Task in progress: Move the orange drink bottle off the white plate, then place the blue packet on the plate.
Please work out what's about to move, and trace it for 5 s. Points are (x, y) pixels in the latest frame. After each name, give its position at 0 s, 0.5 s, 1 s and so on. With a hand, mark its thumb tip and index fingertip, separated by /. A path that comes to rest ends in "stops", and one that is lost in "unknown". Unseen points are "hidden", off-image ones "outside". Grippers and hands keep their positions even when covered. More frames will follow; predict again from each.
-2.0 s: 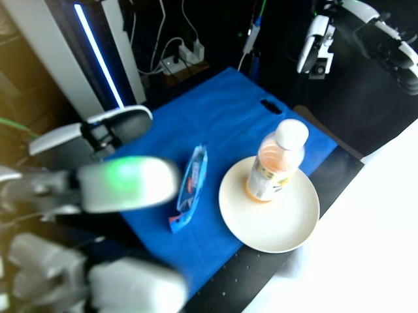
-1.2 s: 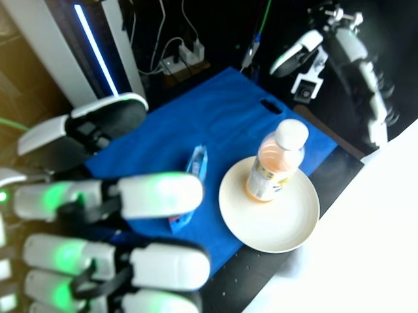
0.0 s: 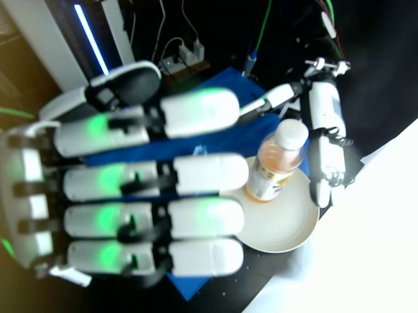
orange drink bottle: (275, 163) (274, 163) (273, 160) (266, 113) (258, 74) (248, 74) (243, 92) (245, 103) (245, 101) (245, 95) (243, 93)
left robot hand: (157, 73)/(236, 106) (156, 70)/(234, 97) (157, 70)/(235, 96) (157, 68)/(236, 93) (157, 67)/(234, 89) (155, 68)/(225, 87) (154, 67)/(224, 90) (154, 68)/(227, 96) (155, 68)/(230, 98) (159, 69)/(234, 86) (166, 85)/(245, 98)
right robot hand: (234, 121)/(323, 203) (234, 140)/(314, 215) (245, 147)/(273, 192) (240, 105)/(264, 143) (235, 70)/(254, 103) (227, 68)/(242, 101) (228, 80)/(238, 118) (228, 89)/(240, 128) (225, 86)/(243, 129) (226, 79)/(250, 130) (226, 71)/(259, 124)

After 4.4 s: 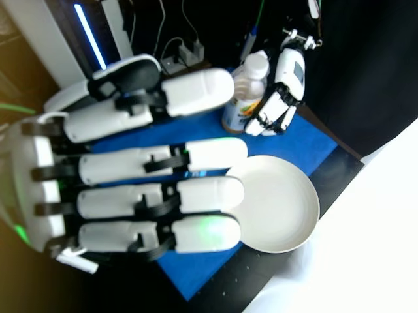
blue packet: (190, 188) (190, 188) (190, 188) (190, 188) (190, 188) (190, 188) (190, 188) (187, 188) (191, 187) (209, 179) (230, 188)
left robot hand: (157, 65)/(232, 84) (164, 82)/(242, 96) (171, 98)/(253, 108) (171, 115)/(254, 127) (161, 134)/(240, 156) (158, 148)/(223, 171) (165, 156)/(221, 173) (177, 165)/(213, 174) (186, 166)/(212, 174) (202, 156)/(230, 164) (225, 167)/(252, 173)
right robot hand: (226, 80)/(249, 131) (226, 73)/(257, 125) (225, 66)/(265, 119) (230, 60)/(279, 113) (241, 56)/(301, 108) (245, 53)/(313, 102) (244, 53)/(312, 101) (243, 53)/(307, 100) stops

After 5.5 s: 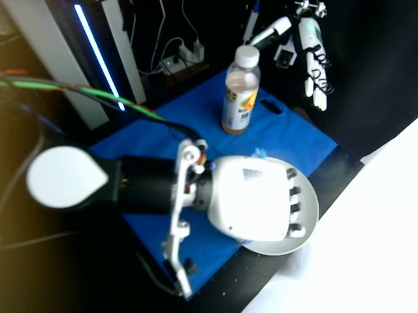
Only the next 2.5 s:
blue packet: (251, 198) (258, 192) (270, 200) (277, 208) stops
left robot hand: (248, 177)/(274, 183) (255, 171)/(280, 177) (256, 167)/(304, 175) (244, 138)/(316, 137) (226, 90)/(312, 74) (212, 52)/(310, 23)

